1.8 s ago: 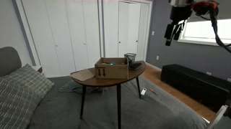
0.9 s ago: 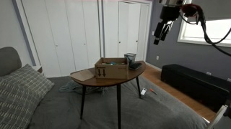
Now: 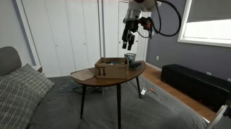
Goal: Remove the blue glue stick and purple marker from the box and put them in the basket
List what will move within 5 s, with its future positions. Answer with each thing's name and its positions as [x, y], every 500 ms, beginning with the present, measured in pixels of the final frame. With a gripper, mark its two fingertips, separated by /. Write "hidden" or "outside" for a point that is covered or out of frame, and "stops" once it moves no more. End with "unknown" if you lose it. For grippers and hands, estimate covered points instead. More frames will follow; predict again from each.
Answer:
blue glue stick: [107, 66] [107, 66] [107, 66] [107, 66] [107, 66] [107, 66] [107, 66] [107, 66] [107, 62] [106, 57] [114, 47]
gripper: [129, 50]/[124, 49] [123, 54]/[118, 51] [122, 54]/[117, 51] [121, 58]/[115, 54] [116, 63]/[112, 60] [115, 65]/[111, 62] [114, 66]/[111, 64] [112, 66]/[110, 65] [112, 66]/[110, 64] [112, 58]/[111, 56] [120, 48]/[119, 45]

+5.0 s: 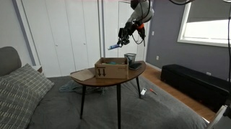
blue glue stick: [114, 47] [123, 46] [130, 47] [132, 48] [133, 49] [133, 50] [133, 50] [132, 53] [130, 57] stops
gripper: [120, 48]/[119, 45] [128, 45]/[127, 43] [135, 48]/[133, 47] [137, 48]/[134, 47] [138, 49]/[135, 48] [137, 48]/[135, 47] [137, 50]/[134, 49] [135, 52]/[133, 52] [136, 53]/[131, 51] [136, 49]/[127, 45] [130, 45]/[122, 40]

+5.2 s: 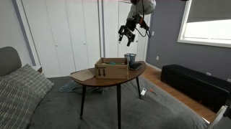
purple marker: hidden hidden hidden hidden hidden hidden hidden hidden [108, 57] [119, 43] [127, 42]
gripper: [128, 46]/[121, 41] [127, 46]/[120, 42] [124, 48]/[117, 44] [117, 58]/[111, 56] [112, 60]/[106, 60] [107, 62]/[103, 63] [103, 64]/[100, 65] [102, 66]/[101, 66] [103, 55]/[102, 56] [116, 40]/[114, 40] [125, 39]/[124, 39]

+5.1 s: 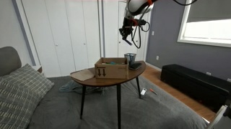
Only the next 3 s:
purple marker: [128, 42] [130, 44] [132, 48] [131, 53] [129, 56] stops
gripper: [125, 39]/[123, 39] [129, 40]/[127, 41] [131, 45]/[129, 45] [131, 47]/[129, 47] [131, 45]/[125, 46] [128, 36]/[119, 39] [135, 33]/[127, 34]

